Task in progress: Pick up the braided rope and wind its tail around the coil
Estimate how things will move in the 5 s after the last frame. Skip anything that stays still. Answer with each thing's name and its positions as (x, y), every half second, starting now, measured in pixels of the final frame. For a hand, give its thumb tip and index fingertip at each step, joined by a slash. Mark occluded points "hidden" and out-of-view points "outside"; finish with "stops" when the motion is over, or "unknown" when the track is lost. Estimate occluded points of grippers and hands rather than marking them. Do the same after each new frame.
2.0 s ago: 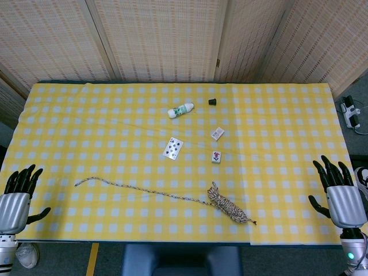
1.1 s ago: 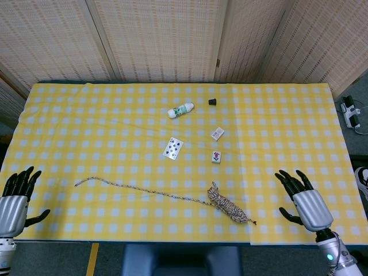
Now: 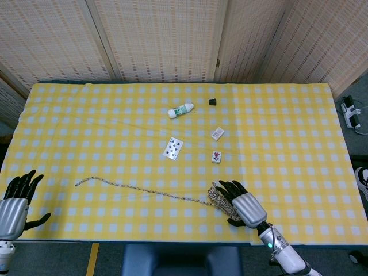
braided rope coil with tail: (207, 202) (208, 195) (207, 193) (206, 192) (206, 191) (204, 188) (203, 181) (204, 177) stops
left robot hand: (51, 214)/(43, 175) (52, 214)/(45, 175) (51, 214)/(44, 175) (51, 214)/(44, 175) (51, 214)/(44, 176) (58, 209)/(54, 170) (83, 198)/(85, 176) (102, 187)/(104, 175) (105, 183)/(107, 174) (105, 182)/(105, 177) (106, 180)/(106, 177)
right robot hand: (228, 220)/(216, 187) (242, 205)/(233, 172) (239, 206)/(230, 181) (237, 200)/(230, 185) (235, 198)/(229, 187) (232, 194)/(226, 183) (232, 184)/(225, 174) (233, 181)/(226, 171) stops

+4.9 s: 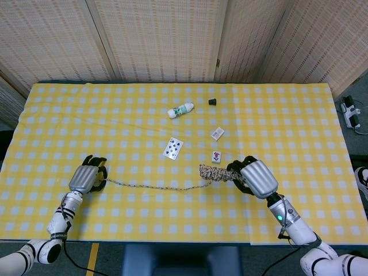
braided rope coil with tail: (206, 177) (206, 177) (187, 191) (175, 194) (166, 184) (171, 155) (189, 142) (181, 155) (169, 186) (161, 199) (160, 190)
left robot hand: (106, 181)/(106, 178) (106, 179)/(106, 176) (116, 171)/(116, 168) (149, 167)/(149, 164) (157, 181)/(158, 177) (136, 191)/(136, 189) (118, 186)/(119, 183) (117, 175)/(117, 172) (129, 173)/(129, 170) (150, 174)/(151, 171) (163, 180)/(164, 175)
right robot hand: (234, 181)/(228, 170) (234, 181)/(228, 170) (215, 196)/(207, 186) (191, 200)/(183, 190) (173, 189)/(169, 178) (181, 163)/(183, 150) (201, 150)/(206, 135) (198, 166)/(197, 149) (186, 193)/(180, 180) (174, 204)/(168, 193) (165, 196)/(164, 181)

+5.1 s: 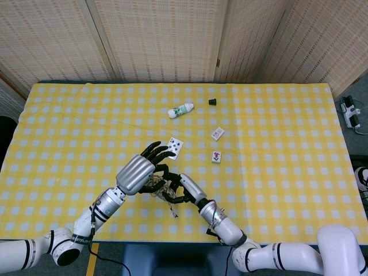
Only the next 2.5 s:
braided rope coil with tail: (160, 187) (175, 151) (185, 147) (182, 155) (189, 157) (201, 161)
left robot hand: (164, 181)/(166, 176) (155, 183)/(155, 180) (146, 179)/(147, 175) (144, 180)/(149, 173) (117, 175)/(123, 153) (75, 181)/(75, 158)
right robot hand: (163, 194)/(164, 177) (182, 162)/(185, 149) (193, 158)/(195, 143) (193, 164)/(192, 148) (200, 167)/(198, 151) (211, 169)/(209, 154)

